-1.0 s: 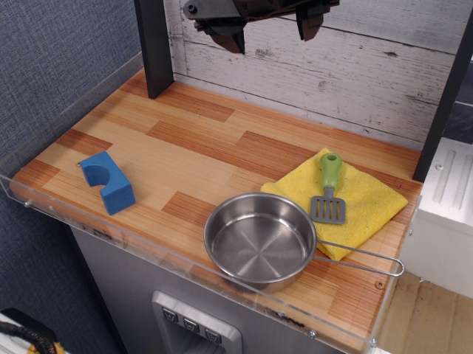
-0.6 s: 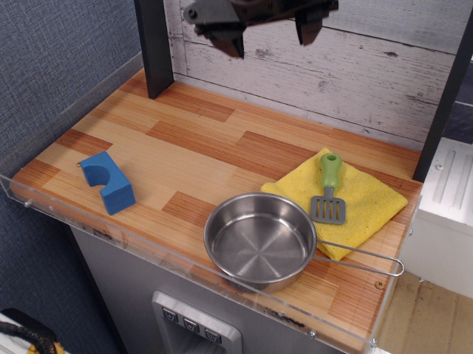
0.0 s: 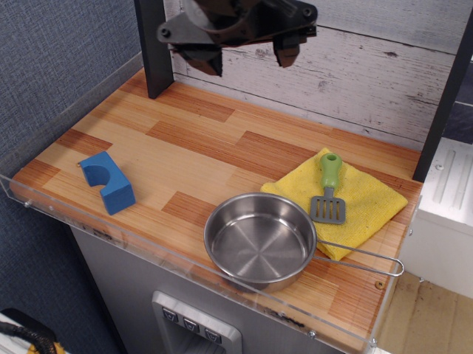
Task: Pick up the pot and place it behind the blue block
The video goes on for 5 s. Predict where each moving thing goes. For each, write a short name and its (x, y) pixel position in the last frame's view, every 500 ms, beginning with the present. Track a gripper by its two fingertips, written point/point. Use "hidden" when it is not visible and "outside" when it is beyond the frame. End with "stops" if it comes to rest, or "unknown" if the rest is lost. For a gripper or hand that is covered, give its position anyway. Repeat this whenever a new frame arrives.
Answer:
steel pot with wire handle: (262, 242) (262, 242) (262, 242) (262, 242) (262, 242) (257, 241) (258, 231) (263, 228) (272, 200) (262, 139) (252, 78)
black robot gripper: (219, 74)/(285, 66) (180, 140)/(245, 140) (170, 190)/(236, 196) (164, 217)/(228, 225) (163, 236)/(224, 247) (182, 237)/(213, 245) (196, 235)/(208, 237) (201, 228)/(212, 230) (214, 195)/(223, 198) (201, 140)/(211, 141) (189, 84)/(199, 85)

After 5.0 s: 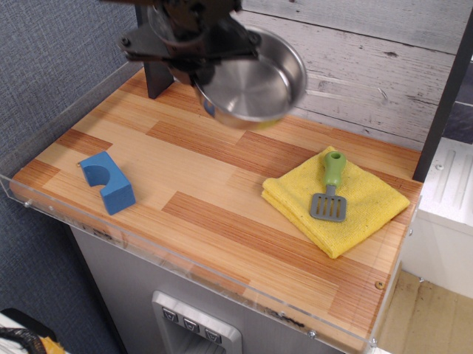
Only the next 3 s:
steel pot with wire handle: (252, 78) (232, 84) (212, 90) (211, 113) (211, 119) (208, 125) (208, 125)
black robot gripper: (189, 84)/(199, 85) (175, 87)/(185, 87) (160, 91)/(171, 90) (162, 115)/(173, 114) (161, 127)/(174, 125) (147, 133)/(186, 132) (144, 118)/(194, 116)

